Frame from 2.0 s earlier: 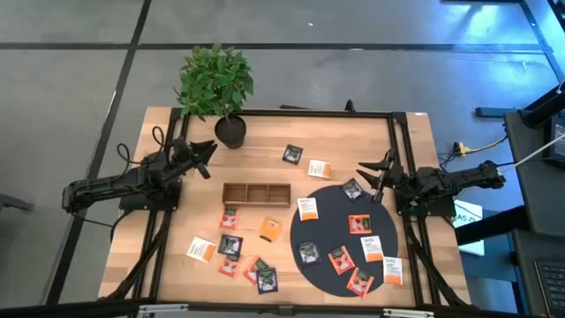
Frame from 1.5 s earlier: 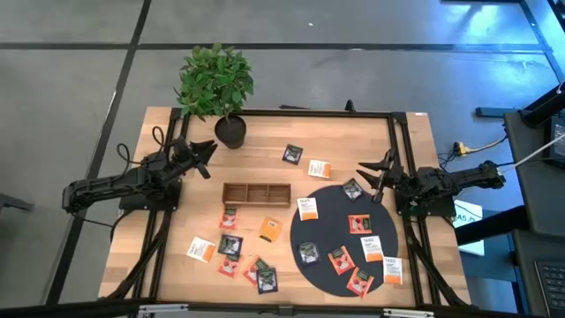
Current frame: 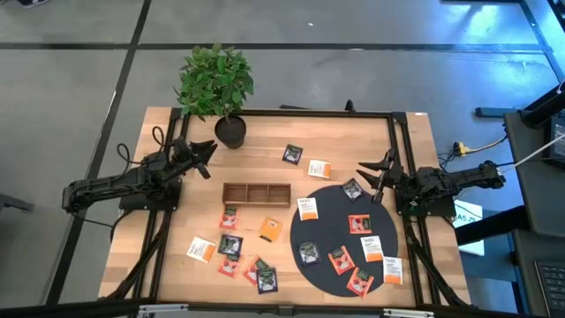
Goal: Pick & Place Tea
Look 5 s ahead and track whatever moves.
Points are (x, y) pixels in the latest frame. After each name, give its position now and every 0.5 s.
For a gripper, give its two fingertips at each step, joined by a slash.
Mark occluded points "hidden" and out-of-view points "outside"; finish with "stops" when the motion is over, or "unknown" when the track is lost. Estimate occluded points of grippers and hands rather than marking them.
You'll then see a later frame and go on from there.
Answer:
red tea packet: (230, 218) (230, 218) (230, 218) (230, 218) (230, 218) (230, 218) (230, 218) hidden hidden hidden (240, 236)
robot's left gripper: (216, 142)/(218, 145) (216, 142)/(218, 145) (216, 142)/(218, 145) (216, 142)/(218, 145) (216, 142)/(218, 145) (222, 152)/(223, 156) (225, 191)/(224, 196) (232, 225)/(232, 225) (232, 226)/(232, 226) (237, 247)/(237, 247) (246, 243)/(246, 244)
robot's right gripper: (357, 170)/(359, 163) (357, 168)/(359, 163) (360, 162)/(361, 158) (358, 169)/(359, 162) (360, 162)/(363, 155) (365, 152)/(371, 147) (368, 148)/(374, 144) (360, 160)/(365, 152) (359, 161)/(364, 153) (357, 170)/(359, 161) (358, 172)/(357, 159)

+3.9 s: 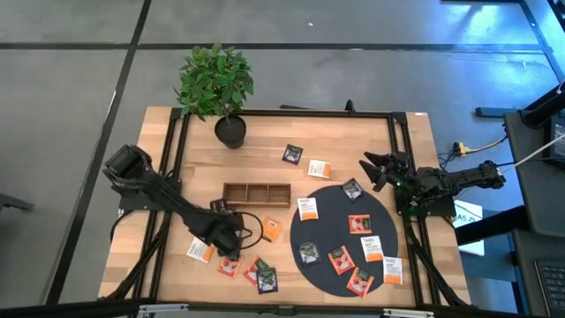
robot's left gripper: (232, 226)/(232, 226) (237, 247)/(237, 247) (244, 246)/(244, 246) (241, 246)/(241, 246) (233, 247)/(233, 247) (232, 247)/(232, 247) (237, 250)/(237, 250) stops
robot's right gripper: (360, 161)/(364, 153) (357, 169)/(359, 160) (361, 173)/(360, 161) (312, 184)/(314, 171) (256, 223)/(259, 212) (240, 233)/(245, 223) (241, 234)/(247, 225) (242, 237)/(250, 223) (244, 238)/(252, 228) (245, 239)/(251, 232) (245, 237)/(248, 234)

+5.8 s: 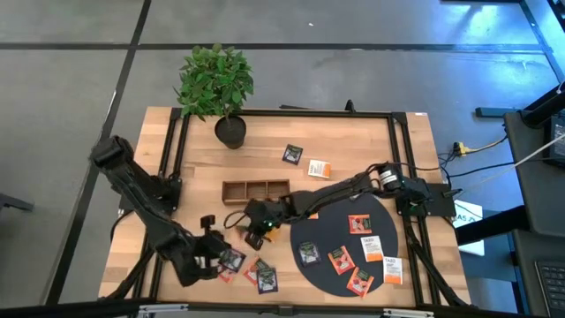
red tea packet: (244, 231) (266, 189) (278, 181) (277, 181) (277, 182) (277, 183) (277, 183) (277, 183) (277, 183) (276, 184) (272, 183)
robot's left gripper: (231, 246)/(232, 246) (231, 232)/(231, 233) (237, 219)/(237, 219) (239, 215)/(239, 216) (238, 218)/(238, 218) stops
robot's right gripper: (246, 227)/(246, 227) (277, 187)/(277, 187) (282, 176)/(282, 176) (282, 177)/(282, 176) (282, 177)/(282, 173) (272, 171)/(273, 166) (266, 169)/(267, 164) (265, 176)/(265, 170) (266, 178)/(266, 167) (269, 183)/(269, 175) (267, 178)/(267, 177)

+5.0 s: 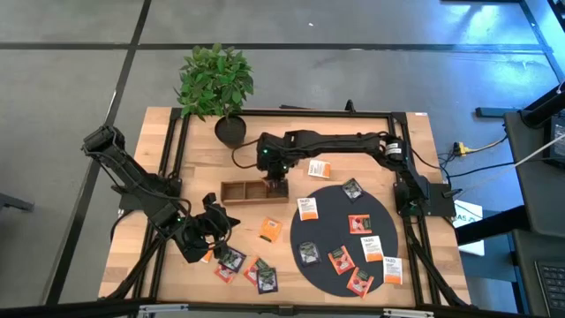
robot's left gripper: (240, 222)/(241, 222) (240, 222)/(240, 222) (240, 220)/(240, 220) (240, 219)/(240, 220) (240, 219)/(240, 220) (240, 219)/(240, 220) (240, 219)/(240, 220) (240, 219)/(240, 220) (254, 221)/(254, 221) (266, 237)/(266, 237) (267, 243)/(267, 243)
robot's right gripper: (267, 178)/(267, 177) (264, 170)/(264, 170) (269, 172)/(270, 172) (272, 174)/(272, 174) (273, 169)/(273, 167) (272, 173)/(272, 171) (272, 173)/(273, 171) (272, 175)/(273, 169) (273, 195)/(274, 190) (277, 211)/(280, 205) (278, 217)/(281, 212)

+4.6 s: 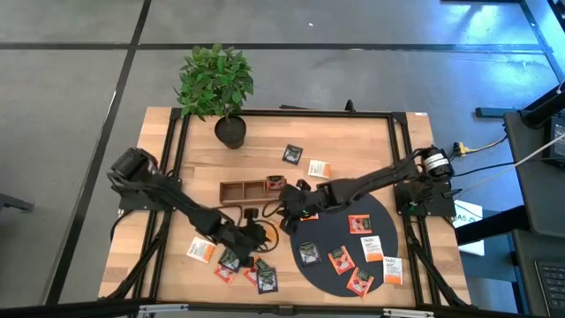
robot's right gripper: (277, 212)/(280, 206) (277, 218)/(281, 213) (275, 219)/(279, 214) (274, 221)/(279, 215) (273, 228)/(281, 219) (272, 236)/(280, 228) (273, 242)/(280, 233) (269, 249)/(274, 241) (270, 247)/(276, 238) (271, 243)/(275, 238) (272, 238)/(274, 236)

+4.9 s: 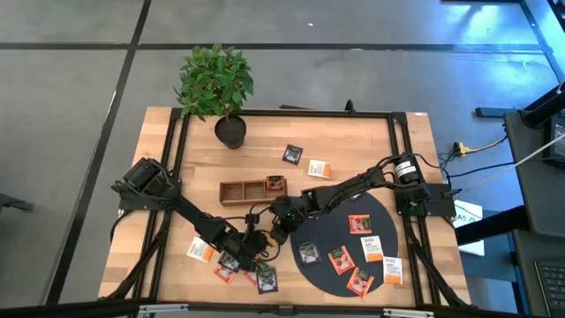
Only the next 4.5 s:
orange tea packet: (268, 237) (270, 232) (272, 227) (271, 230) (269, 233) (268, 232) (267, 230) (266, 227) (262, 224) (258, 221)
robot's left gripper: (267, 243)/(267, 243) (264, 238)/(264, 238) (258, 219)/(258, 221) (258, 194)/(258, 205) (258, 219)/(257, 228) (259, 228)/(257, 237) (257, 229)/(255, 238) (257, 232)/(256, 237) (257, 233)/(257, 233) (250, 228)/(250, 229)
robot's right gripper: (272, 238)/(274, 236) (272, 234)/(273, 233) (275, 221)/(275, 221) (277, 225)/(276, 225) (277, 229)/(277, 229) (274, 226)/(273, 226) (271, 223)/(271, 223) (270, 222)/(270, 222) (269, 220)/(268, 220) (271, 213)/(271, 210)

